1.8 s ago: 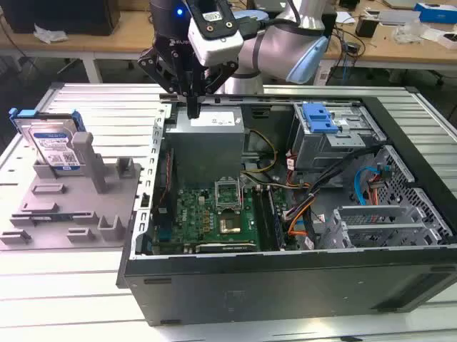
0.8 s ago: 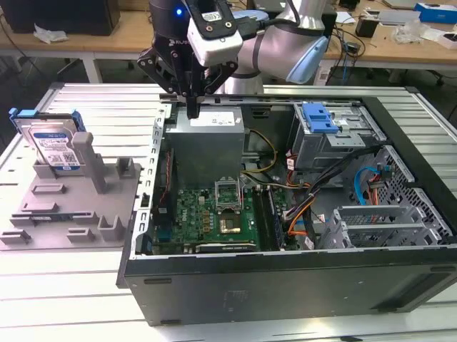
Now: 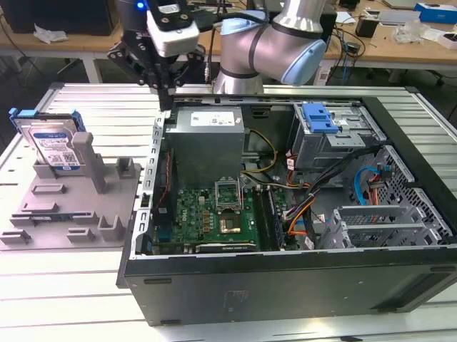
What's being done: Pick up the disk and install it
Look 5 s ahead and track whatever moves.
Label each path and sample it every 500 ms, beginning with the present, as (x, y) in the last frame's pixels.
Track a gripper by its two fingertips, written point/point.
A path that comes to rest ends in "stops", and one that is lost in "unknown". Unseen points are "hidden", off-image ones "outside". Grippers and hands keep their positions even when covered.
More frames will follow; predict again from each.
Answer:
gripper: (166, 109)/(165, 109) (151, 107)/(151, 107) (132, 106)/(132, 106) (119, 104)/(119, 104) (100, 102)/(99, 102) (86, 100)/(86, 100) (74, 98)/(74, 98) (59, 96)/(59, 96) (51, 95)/(51, 95) stops

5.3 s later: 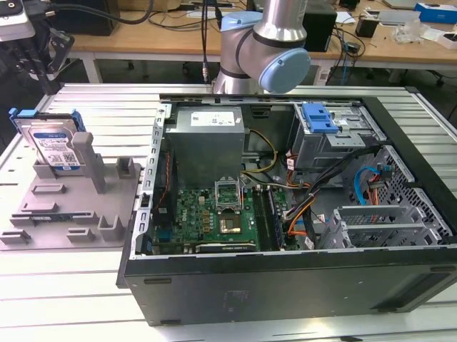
gripper: (51, 95)/(50, 95) (51, 95)/(50, 95) (51, 97)/(50, 97) (50, 97)/(50, 97) (50, 96)/(50, 96) (57, 93)/(44, 95) (61, 90)/(36, 96) (60, 90)/(36, 97) stops

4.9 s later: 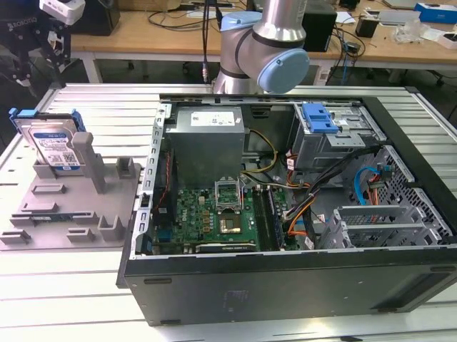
gripper: (57, 90)/(36, 100) (56, 89)/(37, 100) (54, 89)/(37, 101) (53, 90)/(38, 102) (51, 90)/(39, 103) (50, 90)/(39, 103) (52, 91)/(41, 103) (51, 91)/(40, 103) (38, 91)/(26, 104) (32, 93)/(21, 105) (29, 94)/(19, 107)

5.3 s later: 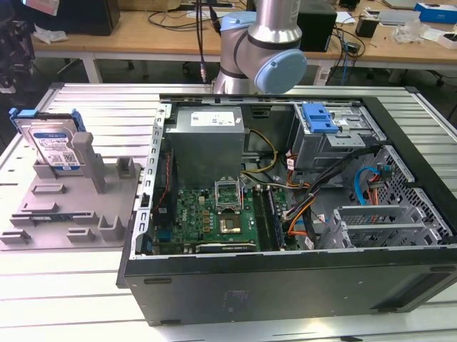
gripper: (29, 95)/(18, 108) (29, 97)/(19, 110) (29, 99)/(19, 112) (29, 101)/(19, 114) (29, 104)/(19, 117) (31, 107)/(21, 120) (32, 111)/(23, 124) (34, 113)/(24, 126) (35, 117)/(25, 130) stops

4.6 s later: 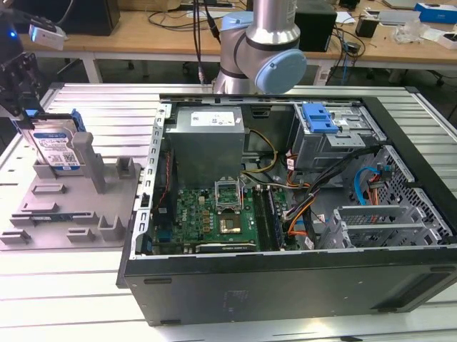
gripper: (36, 119)/(26, 132) (36, 120)/(27, 133) (37, 121)/(28, 134) (37, 122)/(29, 136) (37, 123)/(29, 136) (38, 123)/(29, 136) (38, 124)/(30, 137) (37, 126)/(31, 137) stops

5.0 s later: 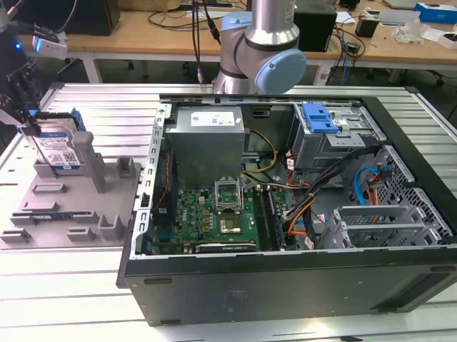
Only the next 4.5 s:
hard disk in blue caddy: (54, 142) (54, 142) (54, 142) (54, 142) (53, 139) (51, 134) (48, 129) (46, 123) (44, 117) (40, 109)
gripper: (37, 129)/(32, 138) (37, 129)/(32, 138) (37, 129)/(32, 138) (37, 128)/(31, 138) (35, 126)/(30, 135) (33, 121)/(27, 131) (30, 115)/(23, 124) (26, 109)/(20, 119) (22, 102)/(16, 111) (17, 92)/(10, 101)

